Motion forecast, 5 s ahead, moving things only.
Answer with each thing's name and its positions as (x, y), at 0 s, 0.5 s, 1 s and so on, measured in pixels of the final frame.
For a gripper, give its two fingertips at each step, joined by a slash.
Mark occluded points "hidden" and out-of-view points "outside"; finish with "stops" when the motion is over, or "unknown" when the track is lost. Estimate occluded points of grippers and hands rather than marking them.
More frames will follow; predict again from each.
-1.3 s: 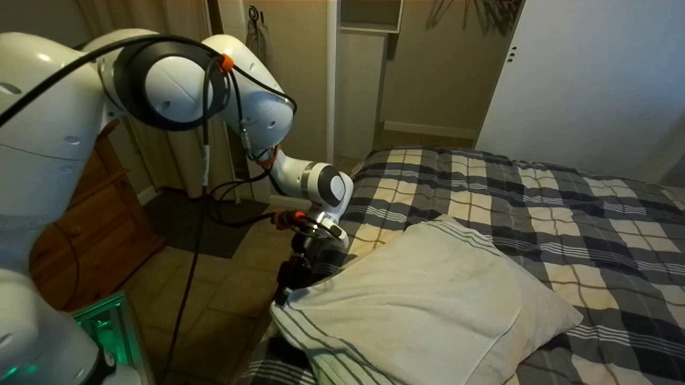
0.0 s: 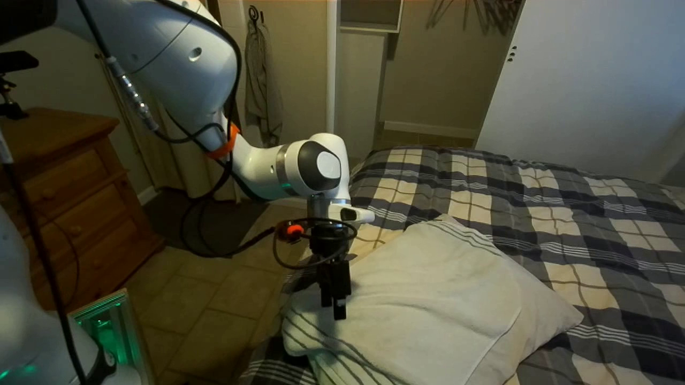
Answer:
gripper: (342, 318)/(330, 307) (342, 319)/(330, 307) (362, 348)/(343, 327) outside/(357, 364) outside/(357, 371) outside outside/(371, 383) outside outside outside outside

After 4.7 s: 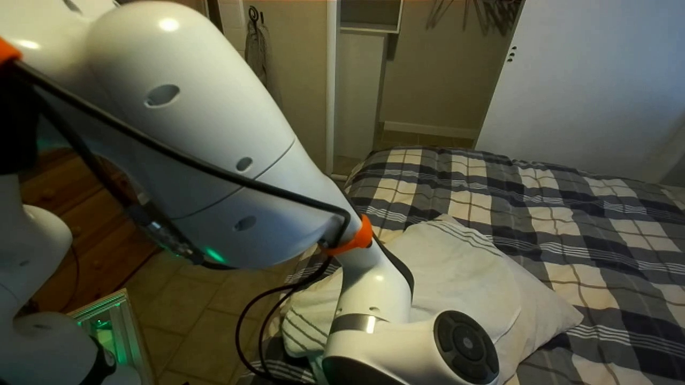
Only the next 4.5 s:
gripper: outside outside outside outside outside outside outside/(399, 357) (434, 366)/(396, 324) (431, 340)/(393, 304) (437, 310)/(396, 279)

